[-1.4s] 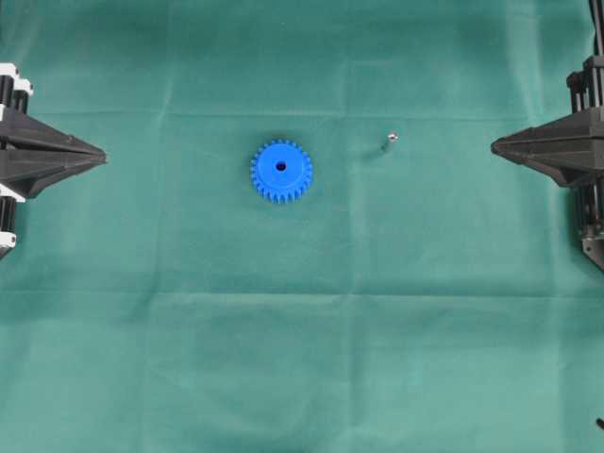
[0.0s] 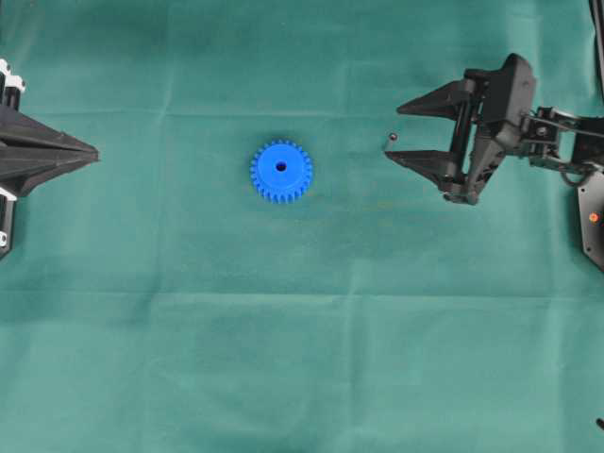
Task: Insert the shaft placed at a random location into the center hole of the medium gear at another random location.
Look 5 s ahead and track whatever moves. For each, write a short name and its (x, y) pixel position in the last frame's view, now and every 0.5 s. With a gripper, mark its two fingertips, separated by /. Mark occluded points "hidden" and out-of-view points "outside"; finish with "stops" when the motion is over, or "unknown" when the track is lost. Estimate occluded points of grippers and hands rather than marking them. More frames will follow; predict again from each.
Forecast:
small metal shaft: (390, 142) (390, 142) (390, 142) (390, 142) (392, 135) (394, 127) (373, 131) (333, 144) (294, 154) (282, 156) (281, 157)
robot's right gripper: (384, 155)/(396, 106) (375, 159)/(387, 116) (381, 150)/(388, 124) (383, 141)/(386, 133) (383, 132)/(386, 123) (388, 121)/(390, 112) (387, 121)/(389, 112) (333, 140)/(335, 131) (280, 152)/(281, 143) (270, 154)/(271, 145) (269, 156)/(270, 147)

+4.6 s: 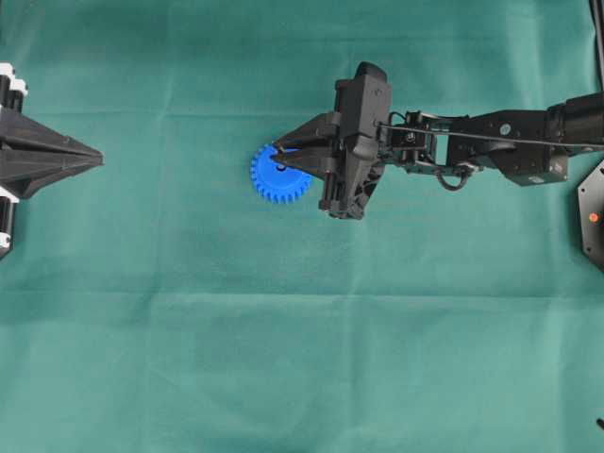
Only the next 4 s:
robot's right gripper: (269, 155)/(271, 145) (270, 155)/(271, 146) (272, 161)/(273, 152) (272, 166)/(274, 158) (272, 170)/(274, 154) (268, 177)/(275, 131) (295, 174)/(302, 127) (321, 177)/(328, 128) (321, 177)/(328, 129)

